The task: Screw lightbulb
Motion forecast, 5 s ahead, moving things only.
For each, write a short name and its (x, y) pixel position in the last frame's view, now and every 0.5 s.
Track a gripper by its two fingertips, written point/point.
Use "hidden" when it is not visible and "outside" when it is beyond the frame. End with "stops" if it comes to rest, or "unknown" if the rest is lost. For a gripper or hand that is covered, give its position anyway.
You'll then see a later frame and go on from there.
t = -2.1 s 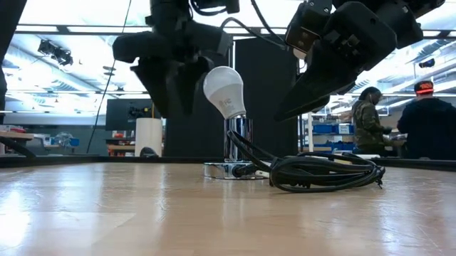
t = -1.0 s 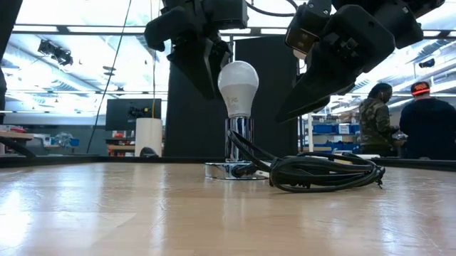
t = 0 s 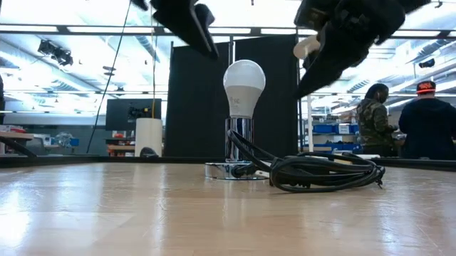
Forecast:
robot's left gripper: (214, 61)/(208, 57) (201, 97)/(197, 98) (207, 101)/(207, 96) (212, 127)/(215, 126) (213, 125)/(219, 122) (219, 128)/(226, 124) (230, 143)/(241, 142) (243, 137)/(256, 139) stops
robot's right gripper: (303, 87)/(295, 95) (285, 61)/(273, 65) (277, 43)/(258, 51) (270, 38)/(253, 47) (268, 62)/(249, 67) (263, 64)/(240, 71) (260, 65)/(239, 71) (260, 74)/(239, 79) (257, 73)/(237, 78) (253, 71)/(233, 73) (255, 79)/(228, 81)

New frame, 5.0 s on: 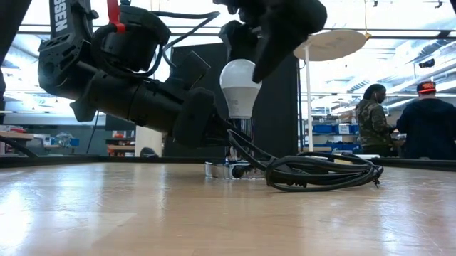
robot's right gripper: (255, 79)/(228, 81) (251, 96)/(224, 93) (243, 96)/(223, 93) (240, 98)/(230, 99) (230, 94)/(232, 100) (223, 92)/(230, 98) (227, 93)/(226, 96) (241, 95)/(218, 92) (239, 96)/(217, 94) (240, 94)/(222, 96) (242, 93)/(227, 98)

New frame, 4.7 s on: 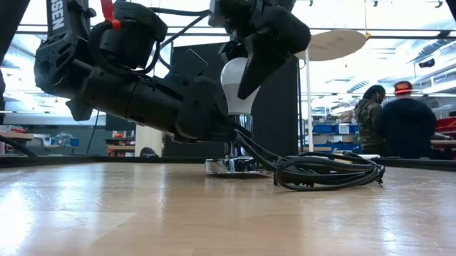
white lightbulb: (240, 89) (243, 92) (247, 95) (252, 97) (251, 97) (251, 91) (263, 85) (275, 79) (284, 75) stops
chrome lamp base: (238, 148) (238, 148) (239, 149) (238, 149) (237, 151) (239, 149) (252, 149) (265, 148) (275, 143) (281, 132) (284, 131)
coiled black power cord: (325, 171) (320, 170) (317, 170) (318, 170) (318, 170) (319, 170) (335, 170) (350, 171) (363, 170) (371, 170) (376, 169)
robot's left gripper: (243, 135)/(252, 133) (242, 136)/(252, 135) (242, 135)/(252, 135) (243, 136)/(252, 135) (242, 137)/(252, 137) (243, 137)/(252, 136) (251, 141)/(260, 142) (276, 134)/(286, 137) (279, 128)/(290, 129) (284, 113)/(296, 113) (284, 111)/(296, 110)
robot's right gripper: (242, 96)/(226, 98) (242, 97)/(229, 101) (241, 99)/(229, 102) (243, 101)/(230, 104) (246, 117)/(229, 116) (245, 106)/(229, 106) (258, 85)/(240, 89) (283, 89)/(264, 94) (289, 93)/(272, 99) (291, 97)/(275, 100) (279, 95)/(268, 98)

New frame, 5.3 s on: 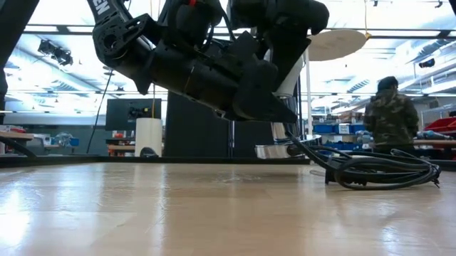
white lightbulb: (283, 72) (282, 71) (280, 71) (279, 69) (276, 71) (275, 73) (274, 75) (274, 76) (273, 79) stops
chrome lamp base: (286, 131) (286, 131) (284, 129) (285, 127) (283, 130) (283, 132) (282, 132) (282, 133) (280, 137) stops
coiled black power cord: (378, 169) (379, 169) (376, 169) (373, 169) (372, 169) (372, 169) (372, 169) (372, 169) (370, 169) stops
robot's left gripper: (285, 111)/(297, 110) (285, 112)/(297, 111) (283, 113)/(295, 112) (284, 112)/(295, 111) (282, 116)/(294, 115) (282, 118)/(293, 118) (282, 118)/(293, 118) (282, 118)/(293, 118) (281, 121)/(292, 121) stops
robot's right gripper: (272, 92)/(262, 95) (274, 87)/(258, 95) (270, 84)/(252, 92) (257, 62)/(241, 74) (262, 52)/(245, 66) (280, 50)/(259, 60) (280, 61)/(260, 66) (286, 66)/(267, 71) (286, 84)/(265, 90) (281, 88)/(262, 93) (276, 82)/(263, 86)

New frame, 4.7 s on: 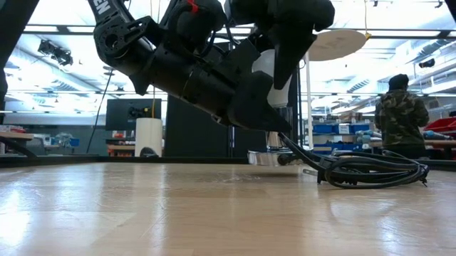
white lightbulb: (273, 81) (274, 78) (275, 76) (275, 80) (273, 85) (273, 88) (276, 92) (276, 95) (278, 95) (272, 95) (266, 95)
chrome lamp base: (279, 139) (278, 140) (277, 142) (275, 147) (274, 151) stops
robot's left gripper: (280, 123)/(291, 124) (280, 121)/(291, 121) (279, 125)/(290, 126) (274, 133)/(288, 136) (265, 134)/(279, 134) (268, 141)/(283, 139) (275, 139)/(290, 139) (276, 142)/(286, 143) (280, 142)/(290, 144) (276, 142)/(287, 142) (273, 144)/(284, 144)
robot's right gripper: (277, 89)/(261, 92) (277, 70)/(264, 76) (278, 64)/(267, 73) (277, 84)/(265, 91) (272, 87)/(262, 94) (273, 90)/(264, 96) (276, 96)/(271, 103) (273, 98)/(264, 104) (283, 99)/(261, 103) (269, 105)/(264, 110) (256, 120)/(268, 123)

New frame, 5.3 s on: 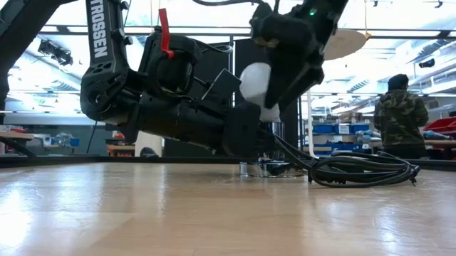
white lightbulb: (261, 95) (258, 99) (259, 99) (261, 98) (259, 95) (261, 74) (269, 78) (277, 82) (283, 86) (282, 88) (280, 92)
chrome lamp base: (271, 152) (271, 152) (271, 152) (271, 152) (271, 152) (271, 152) (275, 152) (279, 152) (282, 152) (283, 152) (279, 152)
coiled black power cord: (360, 169) (360, 169) (360, 169) (360, 169) (360, 169) (360, 169) (364, 171) (369, 172) (373, 173) stops
robot's left gripper: (273, 145)/(284, 145) (273, 146)/(284, 146) (273, 146)/(284, 146) (273, 147)/(284, 147) (273, 146)/(284, 146) (273, 147)/(284, 146) (277, 145)/(287, 145) (286, 142)/(294, 143) (291, 140)/(296, 141) (290, 139)/(296, 140) (282, 141)/(291, 140)
robot's right gripper: (270, 106)/(278, 111) (289, 86)/(287, 93) (270, 87)/(260, 90) (262, 109)/(251, 106) (262, 106)/(253, 104) (259, 74)/(258, 78) (273, 71)/(268, 81) (289, 81)/(273, 90) (291, 88)/(267, 95) (290, 93)/(266, 97) (281, 98)/(269, 100)

